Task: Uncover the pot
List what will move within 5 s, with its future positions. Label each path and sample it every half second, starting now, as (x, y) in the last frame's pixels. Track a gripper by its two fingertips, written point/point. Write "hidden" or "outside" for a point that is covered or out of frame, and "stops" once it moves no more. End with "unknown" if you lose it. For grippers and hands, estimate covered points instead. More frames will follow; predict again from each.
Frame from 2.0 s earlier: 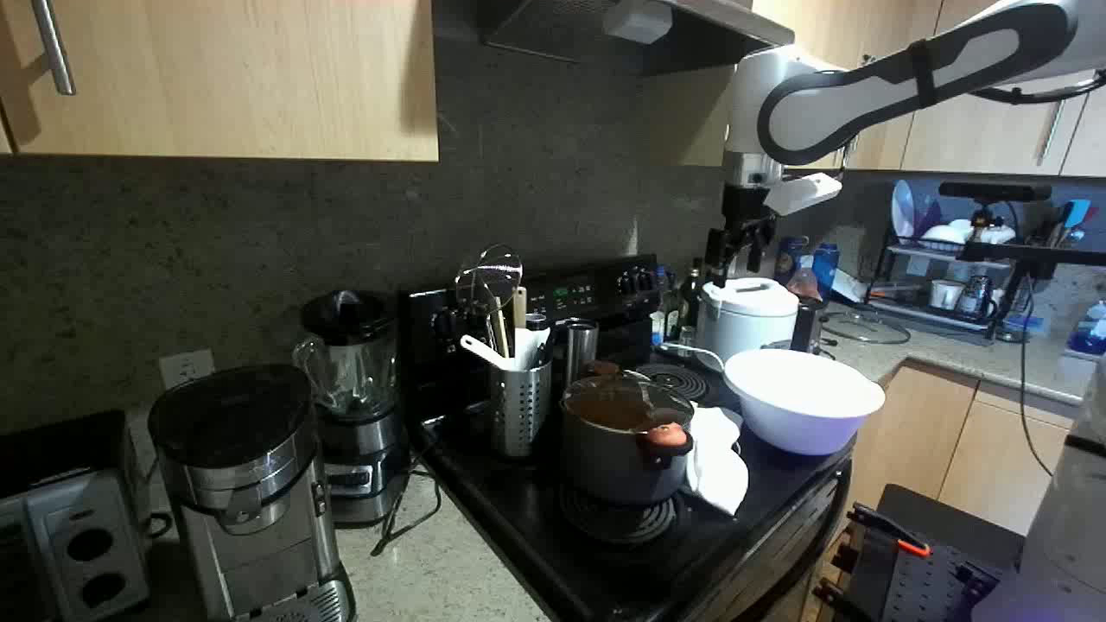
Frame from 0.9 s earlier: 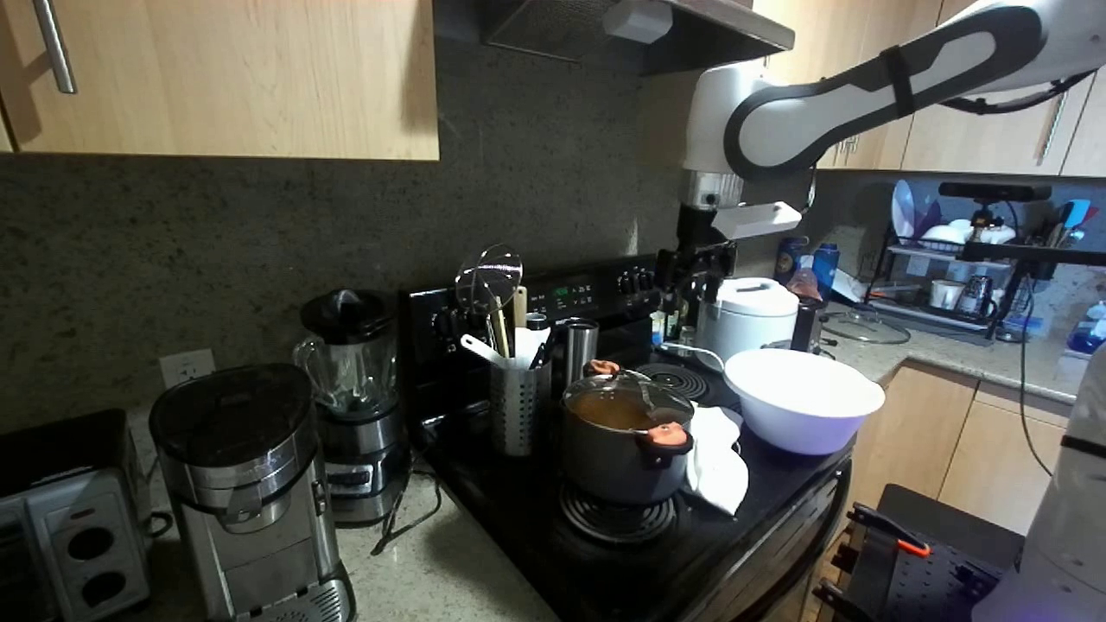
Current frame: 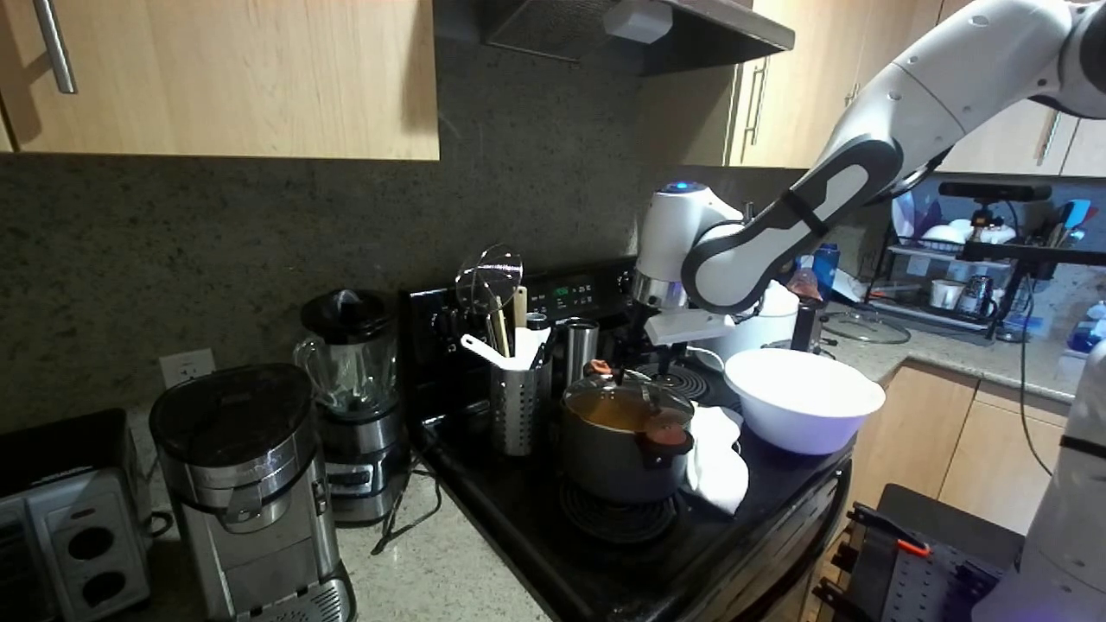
glass pot lid: (627, 403) (627, 403) (622, 404) (621, 394) (614, 372) (629, 351) (660, 334) (692, 318) (695, 316) (692, 317) (681, 310)
gripper: (660, 374)/(619, 381) (642, 381)/(618, 384) (624, 379)/(617, 380) (623, 371)/(616, 372) (612, 344)/(604, 345) (630, 312)/(623, 313) (673, 289)/(666, 289) (704, 291)/(697, 291) (702, 296)/(696, 295) (701, 298)/(695, 297) (686, 290)/(680, 289)

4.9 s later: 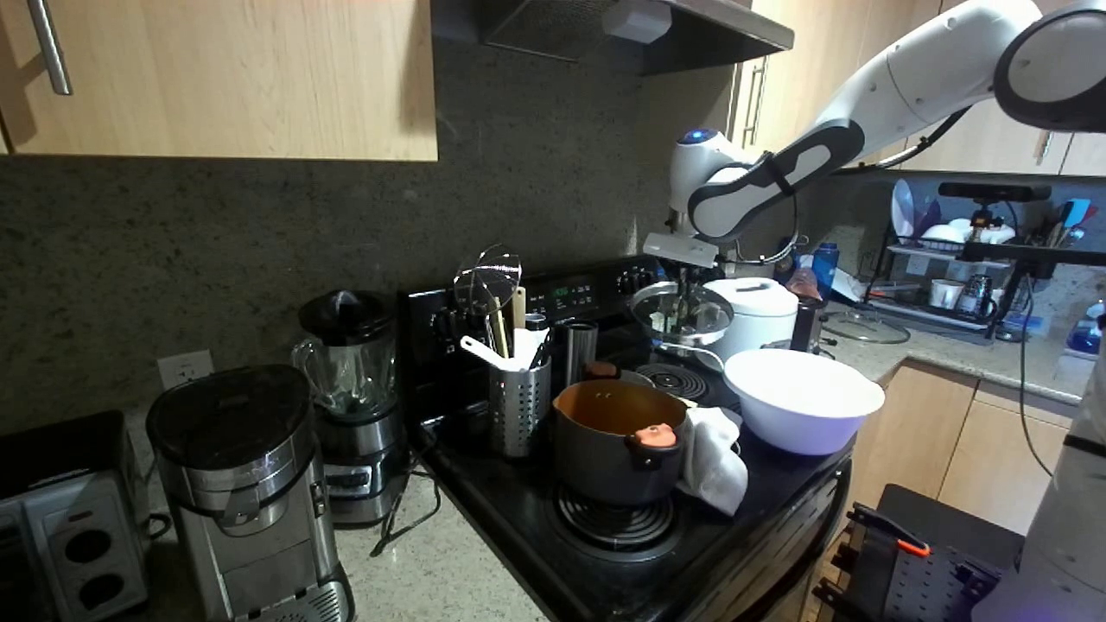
glass pot lid: (681, 311) (684, 303) (686, 299) (688, 304) (692, 313) (696, 324) (700, 337) (697, 345) (695, 354) (693, 361) (691, 366)
gripper: (688, 292)/(682, 291) (684, 281)/(678, 280) (692, 279)/(686, 278) (692, 282)/(686, 281) (699, 293)/(693, 292) (701, 306)/(696, 305) (705, 318)/(700, 317) (712, 336)/(707, 335) (704, 340)/(699, 339) (699, 345)/(695, 344) (699, 352)/(695, 350)

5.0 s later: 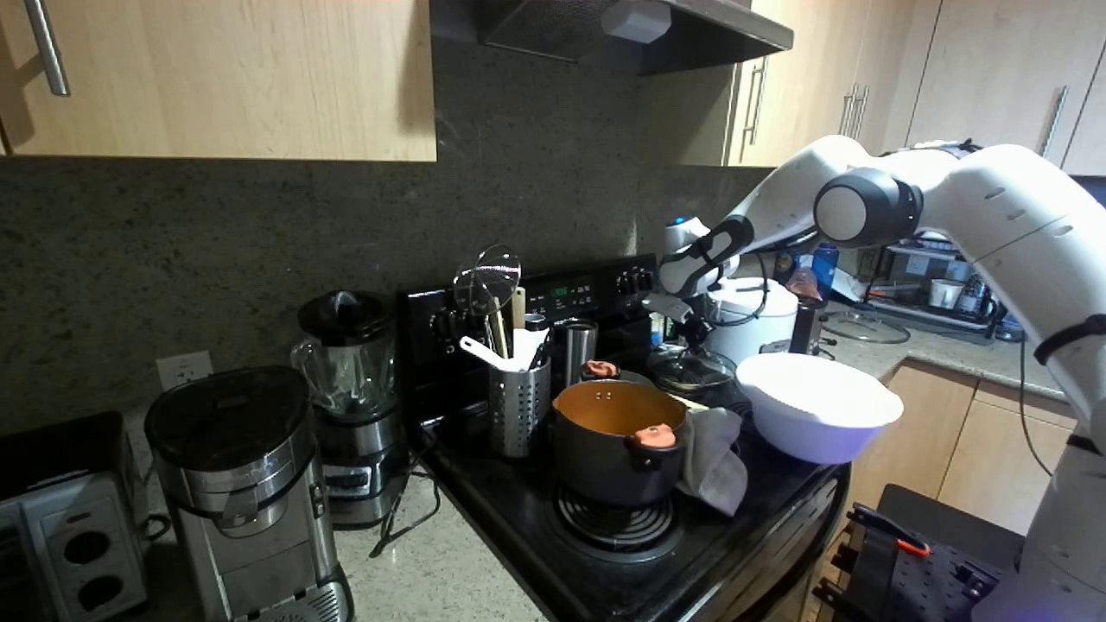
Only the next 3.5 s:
gripper: (699, 352)/(695, 350) (699, 349)/(686, 343) (702, 336)/(678, 325) (700, 302)/(671, 293) (698, 272)/(663, 268) (696, 257)/(659, 257) (710, 258)/(673, 261) (725, 267)/(686, 270)

